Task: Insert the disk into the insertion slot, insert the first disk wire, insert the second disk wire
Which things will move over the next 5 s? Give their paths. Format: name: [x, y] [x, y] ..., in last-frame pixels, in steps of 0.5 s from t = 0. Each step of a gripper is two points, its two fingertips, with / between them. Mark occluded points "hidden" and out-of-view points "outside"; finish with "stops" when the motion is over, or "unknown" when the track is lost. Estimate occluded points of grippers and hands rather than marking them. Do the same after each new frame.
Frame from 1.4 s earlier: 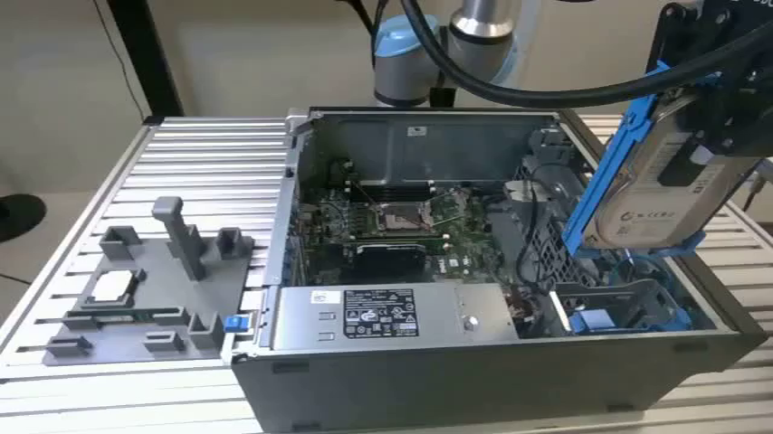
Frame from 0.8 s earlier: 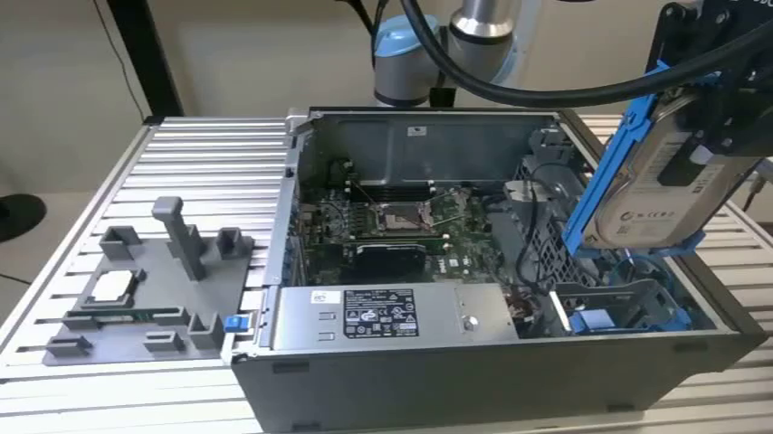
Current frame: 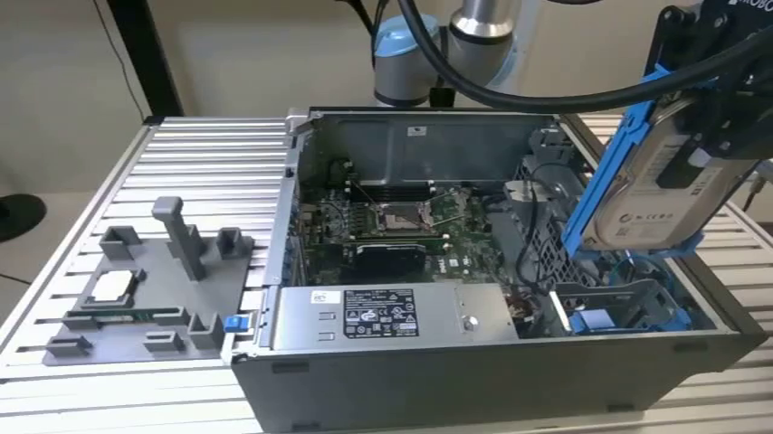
hard disk in blue caddy: [661, 175] [660, 180] [659, 186] [659, 189] [659, 192] [659, 194] [659, 197] [659, 199] [658, 203] [657, 210] [655, 215]
gripper: [663, 171]/[663, 171] [662, 177]/[662, 177] [661, 184]/[661, 184] [663, 188]/[663, 188] [664, 191]/[664, 191] [664, 191]/[664, 191] [663, 192]/[663, 192] [663, 193]/[663, 193] [662, 198]/[662, 198] [662, 204]/[662, 204] [662, 210]/[662, 210]

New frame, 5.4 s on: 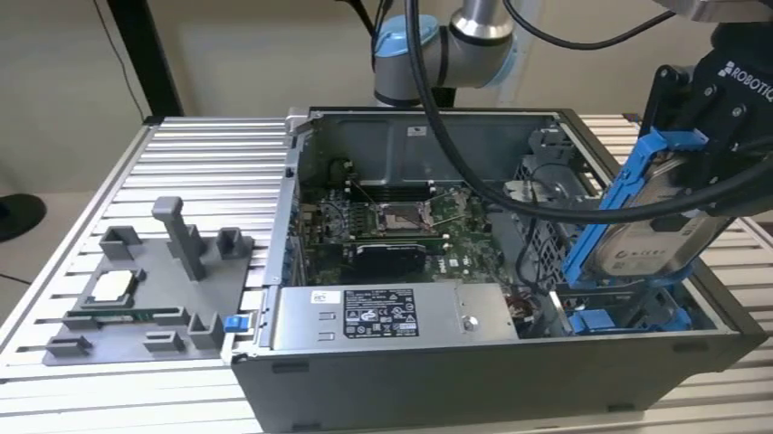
hard disk in blue caddy: [653, 218] [652, 224] [650, 230] [647, 235] [645, 240] [644, 243] [642, 247] [640, 252] [635, 259] [631, 266] [626, 272]
gripper: [659, 213]/[659, 213] [657, 217]/[657, 217] [655, 223]/[655, 223] [654, 229]/[654, 229] [651, 235]/[651, 235] [649, 238]/[649, 238] [648, 241]/[648, 241] [646, 245]/[646, 245] [641, 251]/[641, 251] [636, 258]/[636, 258] [632, 264]/[632, 264]

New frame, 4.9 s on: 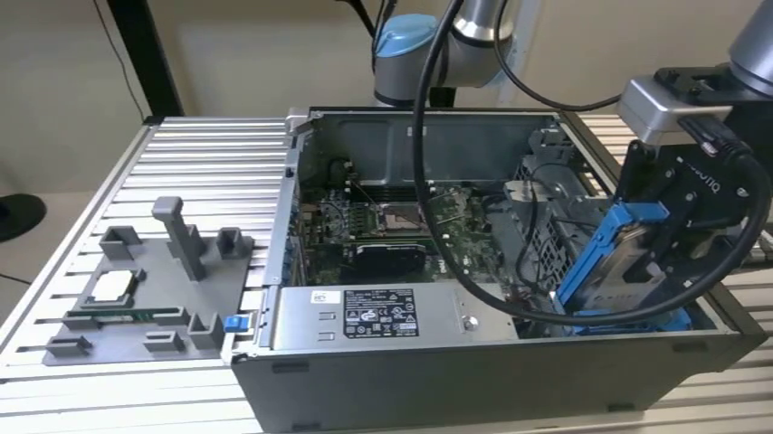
hard disk in blue caddy: [627, 271] [625, 274] [618, 285] [605, 309] [597, 323] stops
gripper: [633, 263]/[633, 263] [630, 268]/[630, 268] [617, 234]/[657, 294] [616, 220]/[669, 295] [622, 210]/[676, 286] [617, 203]/[669, 277] [610, 194]/[657, 266] [605, 194]/[651, 265] [602, 193]/[649, 264] stops

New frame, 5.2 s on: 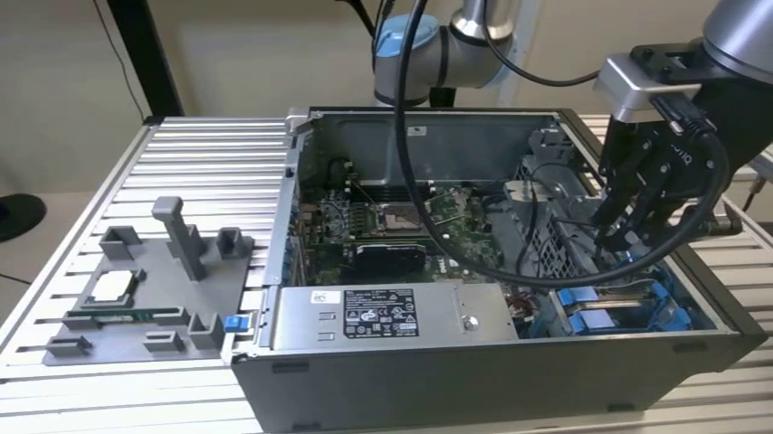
gripper: [598, 191]/[644, 262] [595, 191]/[641, 262] [595, 191]/[640, 262] [595, 192]/[641, 263] [596, 191]/[641, 263] [599, 191]/[645, 262] [599, 190]/[643, 262] [612, 230]/[612, 230] stops

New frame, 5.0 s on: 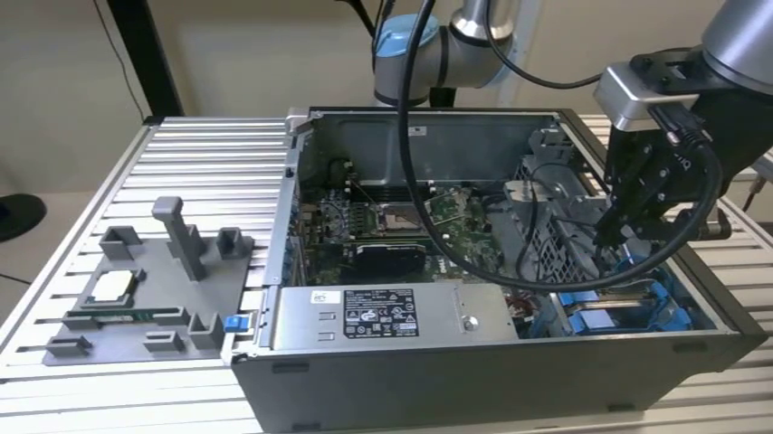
gripper: [612, 232]/[612, 232] [616, 237]/[616, 237] [624, 244]/[624, 244] [629, 251]/[629, 251] [632, 258]/[632, 258] [636, 265]/[636, 265] [642, 269]/[642, 269] [643, 272]/[643, 272] stops

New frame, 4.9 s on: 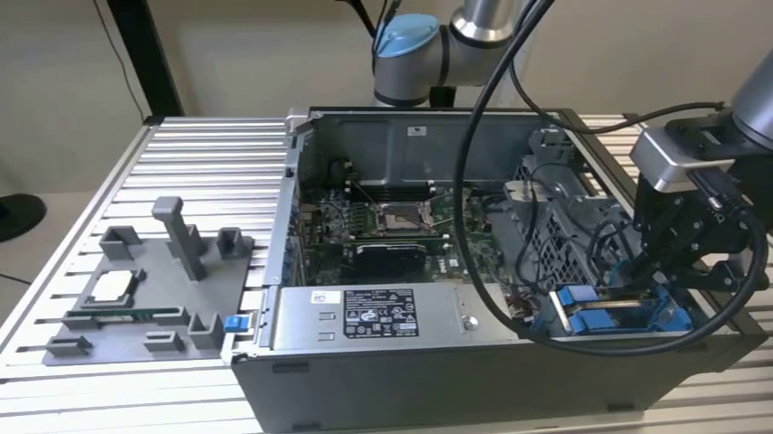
gripper: [644, 275]/[644, 275] [644, 276]/[644, 276] [644, 277]/[644, 277] [644, 276]/[644, 276] [643, 276]/[643, 276] [641, 279]/[641, 279] [626, 251]/[662, 308] [623, 244]/[669, 315] [626, 238]/[673, 310] [632, 227]/[682, 300] [640, 214]/[692, 287]

